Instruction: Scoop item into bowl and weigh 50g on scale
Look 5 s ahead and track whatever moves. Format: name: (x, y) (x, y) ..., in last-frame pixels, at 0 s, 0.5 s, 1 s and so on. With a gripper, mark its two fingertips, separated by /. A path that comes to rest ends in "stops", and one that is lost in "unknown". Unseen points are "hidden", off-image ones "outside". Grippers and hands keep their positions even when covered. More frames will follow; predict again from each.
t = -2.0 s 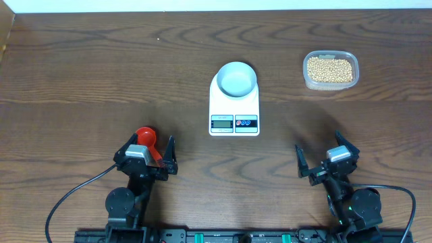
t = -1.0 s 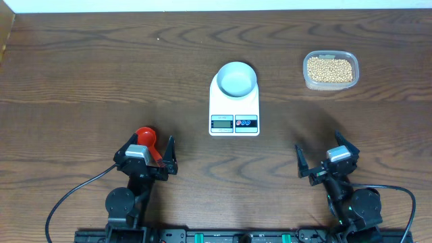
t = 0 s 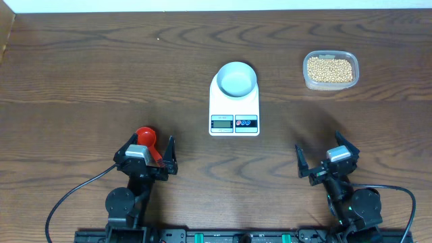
robot's left gripper: (137, 135)/(172, 139) (138, 136)/(171, 139) (132, 139)/(167, 138) (129, 130)/(164, 126) (132, 132)/(166, 127) (127, 144)/(159, 131) (131, 153)/(160, 139) (140, 152)/(166, 138) (146, 150)/(164, 140) (149, 150)/(161, 143) (152, 148)/(157, 145)

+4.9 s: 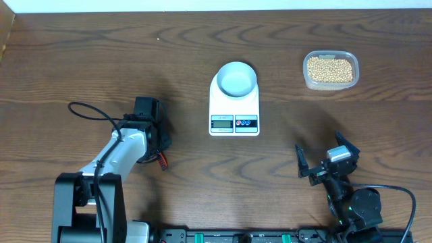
red measuring scoop: (153, 143) (154, 140) (159, 132) (177, 123) (196, 114) (208, 108) (210, 106) (218, 99) (222, 92) (223, 88) (223, 88)
robot's left gripper: (151, 148)/(158, 145) (154, 147)/(157, 145) (163, 136)/(165, 134) (184, 120)/(187, 118) (209, 110)/(212, 108) (210, 110)/(212, 107) (212, 110)/(215, 107) (224, 105)/(226, 102) (229, 92)/(231, 89) stops
robot's right gripper: (297, 145)/(333, 133) (297, 145)/(333, 133) (297, 145)/(333, 133) (297, 145)/(333, 133) (298, 143)/(332, 133) (302, 139)/(326, 138) (289, 148)/(307, 143) (286, 151)/(301, 144) (266, 128)/(289, 118) (234, 114)/(256, 101) (232, 103)/(248, 96)

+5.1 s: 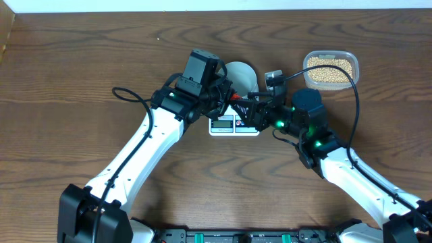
red measuring scoop: (223, 88) (223, 88) (223, 88) hidden hidden hidden (273, 84) (307, 64) (334, 62) (344, 60) (347, 55)
robot's left gripper: (232, 94)/(233, 91) (232, 94)/(233, 91) (232, 94)/(233, 91) (231, 94)/(232, 90) (231, 94)/(233, 90) (223, 99)/(241, 79) (184, 97)/(215, 94) (206, 104)/(235, 113) (229, 112)/(230, 113) (230, 113)/(231, 113) (231, 119)/(232, 119)
robot's right gripper: (232, 102)/(247, 96) (234, 98)/(243, 95) (232, 100)/(241, 96) (232, 98)/(237, 96) (233, 98)/(233, 98) (239, 96)/(239, 96) (277, 94)/(277, 94) (318, 73)/(318, 73) (340, 70)/(340, 70) (344, 70)/(344, 70) (348, 62)/(348, 62)

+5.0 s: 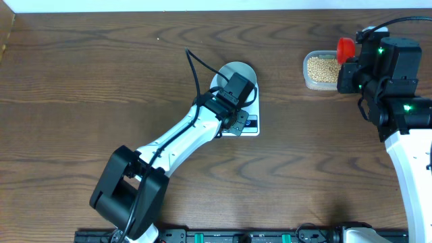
red measuring scoop: (347, 55) (347, 55) (347, 55) (347, 55) (347, 55) (347, 55) (347, 55) (346, 55) (343, 57) (334, 48) (346, 46)
robot's left gripper: (231, 119)/(232, 119) (238, 126)/(239, 127) (239, 122)/(240, 122) (238, 120)/(239, 121) (238, 120)/(239, 121) (239, 120)/(240, 121) (234, 106)/(235, 106) (191, 117)/(192, 118) (179, 112)/(209, 134) stops
robot's right gripper: (348, 62)/(348, 62) (348, 61)/(348, 61) (348, 61)/(348, 61) (348, 61)/(348, 61) (348, 61)/(348, 61) (348, 61)/(348, 61) (348, 61)/(348, 61) (346, 61)/(346, 61) (343, 64)/(343, 64) (335, 59)/(335, 59) (352, 49)/(352, 49)

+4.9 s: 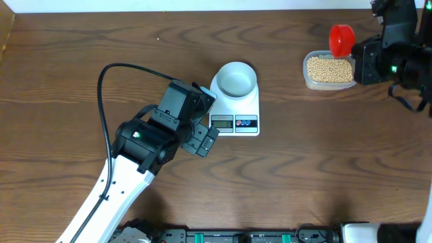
red measuring scoop: (346, 44) (346, 56) (346, 68) (345, 62) (344, 65) (340, 67) (336, 69) stops
robot's right gripper: (354, 49)/(354, 49) (349, 54)/(349, 54) (345, 62)/(345, 62) (343, 56)/(343, 56) (341, 61)/(341, 61) (332, 65)/(332, 65) (323, 67)/(323, 67) (326, 69)/(326, 69) (330, 70)/(330, 70) (335, 72)/(335, 72) (339, 69)/(339, 69)

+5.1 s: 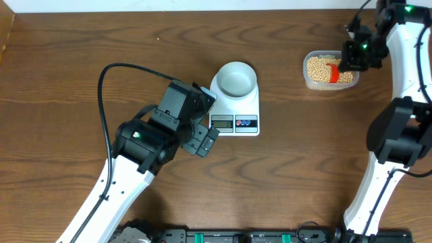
red measuring scoop: (335, 71) (334, 71) (335, 71) (333, 72) (333, 72) (333, 73) (333, 71) (334, 68) (339, 63) (343, 57) (344, 53)
robot's right gripper: (341, 68)/(341, 68) (337, 68)/(337, 68) (341, 69)/(341, 69) (338, 72)/(338, 72) (342, 73)/(342, 73) (343, 74)/(343, 74) (347, 72)/(347, 72) (350, 70)/(350, 70) (357, 66)/(357, 66) (362, 64)/(362, 64) (362, 55)/(362, 55)

